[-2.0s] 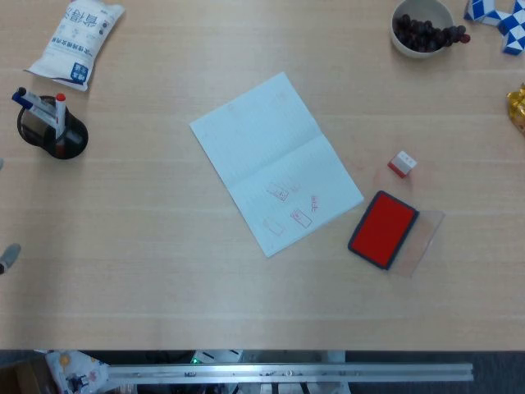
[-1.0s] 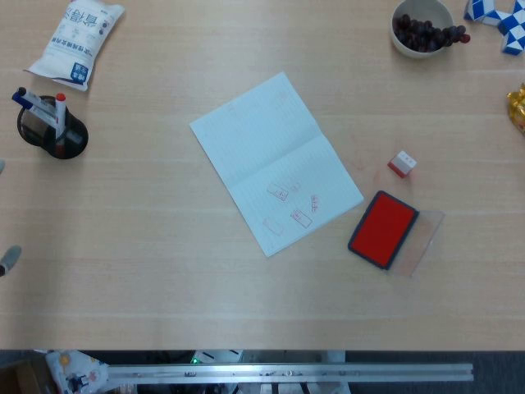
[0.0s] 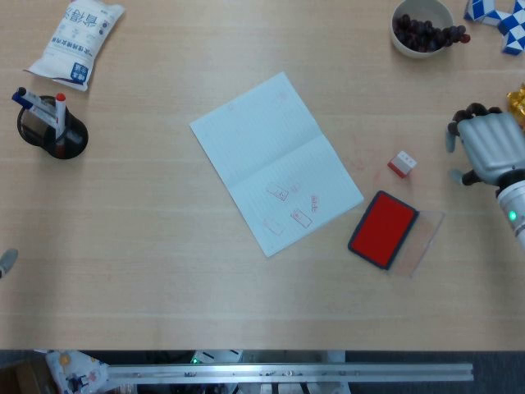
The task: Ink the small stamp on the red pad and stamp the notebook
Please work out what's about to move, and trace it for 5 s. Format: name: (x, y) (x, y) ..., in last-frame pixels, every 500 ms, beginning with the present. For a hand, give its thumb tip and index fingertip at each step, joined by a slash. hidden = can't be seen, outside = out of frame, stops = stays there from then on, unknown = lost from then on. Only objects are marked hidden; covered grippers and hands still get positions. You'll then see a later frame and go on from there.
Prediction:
small white and red stamp: (402, 164) (402, 164) (402, 164) (398, 164) (396, 166) (395, 167) (395, 167) (394, 168) (388, 181) (386, 205) (388, 213)
right robot hand: (452, 172)/(450, 149) (436, 178)/(432, 152) (419, 176)/(414, 152) (404, 175)/(398, 154) (402, 172)/(398, 154) (397, 172)/(393, 157) (397, 171)/(394, 159) (396, 172)/(393, 160) (393, 185)/(386, 172) (390, 209)/(381, 196) (393, 217)/(383, 204)

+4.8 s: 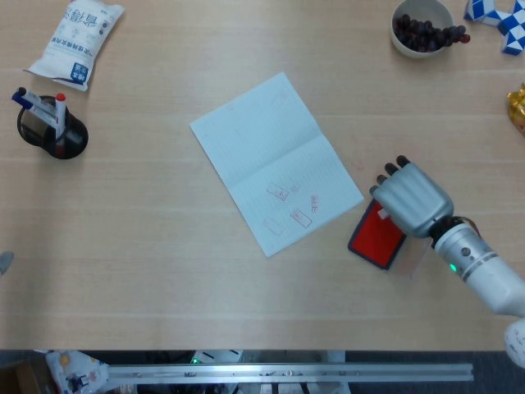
small white and red stamp: (388, 212) (389, 216) (390, 215) (383, 192) (362, 188) (342, 188) (340, 190) (339, 190) (339, 190) (339, 171) (331, 172)
right robot hand: (393, 216)/(382, 203) (394, 219)/(383, 206) (394, 219)/(384, 206) (388, 197)/(380, 183) (367, 192)/(357, 179) (346, 193)/(335, 180) (344, 195)/(333, 181) (343, 195)/(333, 182) (343, 195)/(332, 182) (344, 176)/(334, 161) (335, 177)/(325, 163)

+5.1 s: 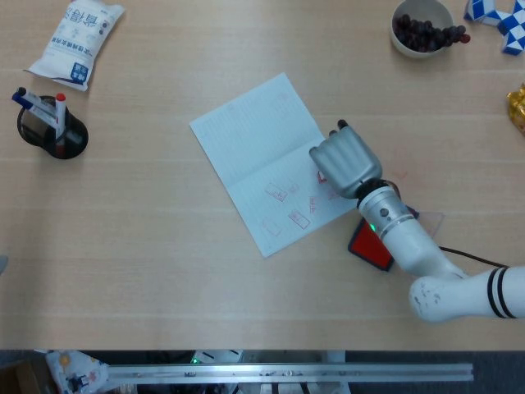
small white and red stamp: (329, 173) (326, 176) (326, 176) (326, 177) (332, 169) (366, 158) (393, 155) stops
right robot hand: (333, 178)/(323, 164) (331, 181)/(321, 167) (330, 181)/(320, 167) (330, 182)/(320, 168) (336, 174)/(326, 160) (371, 162)/(362, 149) (396, 160)/(390, 147) (399, 161)/(393, 148) (399, 162)/(391, 148) (399, 163)/(389, 144) (420, 150)/(408, 127)

